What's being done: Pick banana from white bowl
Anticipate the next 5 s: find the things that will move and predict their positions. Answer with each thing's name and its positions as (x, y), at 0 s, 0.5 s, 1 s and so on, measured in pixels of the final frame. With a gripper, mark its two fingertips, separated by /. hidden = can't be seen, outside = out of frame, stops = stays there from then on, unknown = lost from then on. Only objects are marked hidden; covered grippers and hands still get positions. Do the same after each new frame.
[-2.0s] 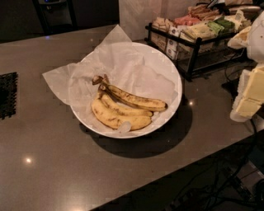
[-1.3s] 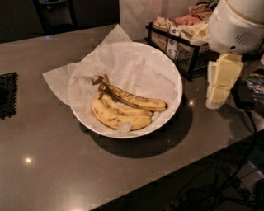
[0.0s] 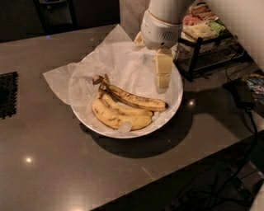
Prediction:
robot gripper: (161, 91)/(136, 49) (154, 92)/(128, 49) (148, 92)/(121, 47) (145, 93)/(114, 48) (145, 95)/(110, 50) (145, 99)/(108, 54) (143, 107)/(107, 61) (141, 115)/(107, 69) (143, 120)/(111, 75) (147, 125)/(118, 79) (150, 128)/(124, 83)

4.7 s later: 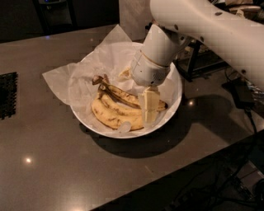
robot gripper: (148, 127)/(120, 80) (150, 129)/(126, 84) (152, 131)/(131, 89) (150, 130)/(131, 91) (149, 129)/(132, 92) (149, 127)/(132, 94) (145, 115)/(136, 97) (142, 102)/(140, 98) (142, 102)/(140, 98) (141, 102)/(140, 98) (149, 109)/(141, 85)

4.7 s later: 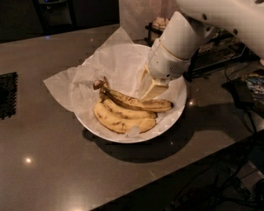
robot gripper: (141, 101)/(139, 98) (152, 112)/(142, 81) (161, 119)/(146, 70) (155, 118)/(142, 72) (152, 117)/(139, 75) (155, 122)/(143, 79) (154, 121)/(147, 87) (150, 113)/(146, 94) (149, 111)/(145, 97) (150, 114)/(145, 96) (155, 124)/(146, 91)

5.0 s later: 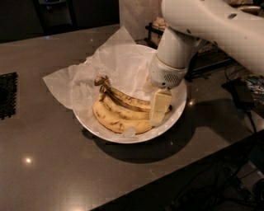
brown-spotted single banana: (133, 102) (133, 101) (134, 101) (134, 102) (130, 97) (127, 95) (124, 94) (115, 97) (107, 101) stops
white bowl: (129, 94) (129, 94) (129, 94) (129, 94) (129, 94) (129, 94) (129, 94) (122, 94) (110, 96) (108, 97) (107, 97)
white paper liner: (116, 86) (116, 86) (117, 85) (117, 85) (115, 86) (113, 85) (112, 85) (105, 86) (93, 88) stops
pair of yellow bananas: (121, 117) (121, 117) (120, 117) (120, 117) (123, 116) (124, 115) (125, 115) (118, 115) (106, 117) (104, 118) (103, 118)
robot gripper: (155, 124)/(146, 91) (153, 123)/(144, 93) (153, 122)/(145, 96) (152, 117)/(147, 98) (149, 106)/(146, 91) (147, 103)/(144, 87) (146, 100)/(142, 85) (134, 103)/(130, 89) (123, 108)/(122, 94) (121, 108)/(120, 95) (121, 108)/(120, 95)

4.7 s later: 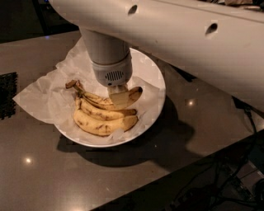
brown-spotted single banana: (107, 101) (108, 101) (110, 101) (111, 101) (112, 101) (112, 101) (113, 103) (114, 102) (114, 101) stops
white paper liner: (92, 89) (92, 89) (92, 89) (92, 89) (92, 89) (93, 89) (93, 89) (95, 89) (97, 88) stops
robot gripper: (120, 108)/(119, 95) (122, 108)/(120, 96) (124, 108)/(122, 95) (125, 108)/(124, 96) (126, 108)/(125, 95) (127, 108)/(126, 95) (130, 118)/(127, 92) (132, 129)/(129, 89) (132, 125)/(130, 90) (133, 119)/(131, 93) (134, 113)/(132, 96)

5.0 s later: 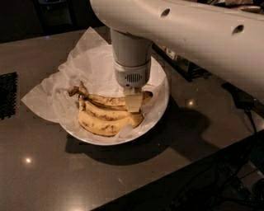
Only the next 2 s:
brown-spotted single banana: (112, 101) (112, 100) (111, 98) (119, 95) (131, 87)
robot gripper: (134, 113)/(132, 96) (134, 110)/(133, 93) (135, 107)/(134, 91) (144, 107)/(141, 85) (155, 102)/(152, 77)

